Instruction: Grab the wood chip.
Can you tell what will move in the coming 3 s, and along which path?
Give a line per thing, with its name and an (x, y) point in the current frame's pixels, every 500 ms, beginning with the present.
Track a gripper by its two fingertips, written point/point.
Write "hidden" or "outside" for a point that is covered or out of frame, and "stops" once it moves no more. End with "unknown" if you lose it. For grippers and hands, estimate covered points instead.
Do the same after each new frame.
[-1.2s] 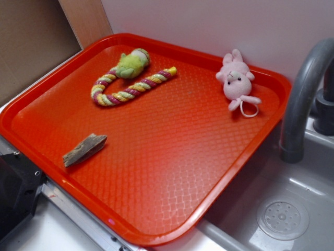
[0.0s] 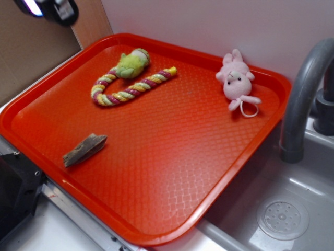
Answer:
brown wood chip: (85, 150) (85, 150) (85, 150) (85, 150) (85, 150) (80, 129) (75, 107)
robot's right gripper: (48, 9)/(71, 16) (73, 69)/(90, 86) (94, 107)/(109, 128) (98, 128)/(110, 153) (93, 138)/(106, 164) (93, 142)/(102, 159) (83, 122)/(91, 137)

